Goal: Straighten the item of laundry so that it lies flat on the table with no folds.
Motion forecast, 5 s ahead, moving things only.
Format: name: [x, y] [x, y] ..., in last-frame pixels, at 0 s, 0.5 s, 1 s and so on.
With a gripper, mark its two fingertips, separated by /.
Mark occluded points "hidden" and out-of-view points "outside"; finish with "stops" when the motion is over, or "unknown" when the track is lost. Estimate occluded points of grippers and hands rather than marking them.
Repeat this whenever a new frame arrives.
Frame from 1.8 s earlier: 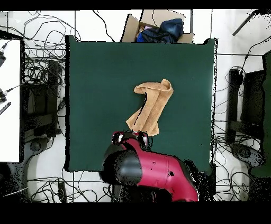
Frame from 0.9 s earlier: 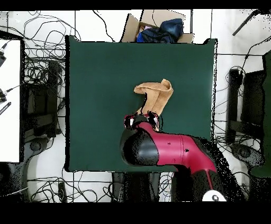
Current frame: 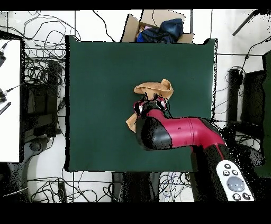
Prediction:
gripper: [145, 97]/[154, 95] [144, 94]/[152, 91] [141, 92]/[149, 89] [132, 96]/[140, 93] [126, 104]/[133, 101] [125, 119]/[132, 115] [127, 125]/[134, 121] [127, 126]/[134, 123] [123, 122]/[129, 118] [119, 120]/[125, 116] [115, 120]/[121, 116]

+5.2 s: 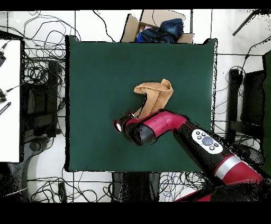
gripper: [116, 120]/[122, 115] [118, 119]/[124, 114] [120, 121]/[126, 116] [123, 124]/[128, 119] [122, 125]/[127, 120] [124, 124]/[130, 119] [126, 125]/[131, 120] [126, 125]/[131, 120] [126, 125]/[131, 120] [130, 122]/[130, 122] [130, 122]/[130, 122]

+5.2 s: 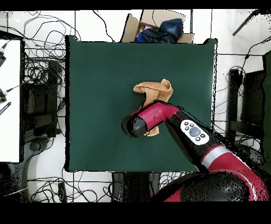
gripper: [130, 122]/[130, 122] [137, 124]/[137, 124] [138, 127]/[138, 127] [134, 129]/[134, 129] [127, 127]/[127, 127] [128, 128]/[128, 128] [132, 129]/[132, 129] [134, 132]/[135, 131] [134, 135]/[138, 129] stops

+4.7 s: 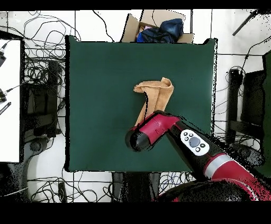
orange towel: [153, 105] [153, 105] [153, 105] [153, 105] [153, 105] [153, 105] [153, 106] [152, 109] [148, 116] [141, 119] [134, 122]
gripper: [134, 134]/[139, 129] [135, 132]/[139, 126] [134, 130]/[139, 124] [134, 129]/[138, 123] [135, 127]/[138, 124] [137, 124]/[138, 124] [137, 125]/[138, 125] [137, 134]/[137, 134] [130, 142]/[131, 141] [118, 143]/[119, 142] [111, 147]/[111, 146]

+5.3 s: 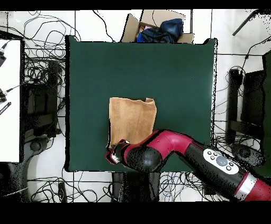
orange towel: [132, 124] [125, 124] [119, 123] [118, 122] stops
gripper: [109, 149]/[109, 149] [99, 149]/[99, 149] [90, 138]/[90, 137] [89, 136]/[89, 135] [86, 139]/[92, 133] [86, 140]/[92, 133] [96, 144]/[101, 137] [111, 136]/[116, 130] [117, 119]/[123, 113] [124, 101]/[131, 95] [138, 88]/[146, 82]

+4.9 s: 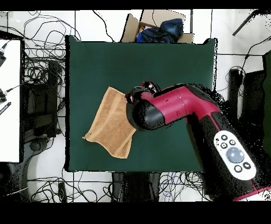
gripper: [137, 89]/[144, 84] [144, 79]/[152, 74] [144, 80]/[152, 75] [146, 88]/[153, 83] [148, 91]/[154, 87] [148, 94]/[154, 89] [147, 102]/[153, 98] [145, 109]/[151, 105] [145, 110]/[151, 106] [145, 110]/[151, 106] [147, 109]/[147, 109]

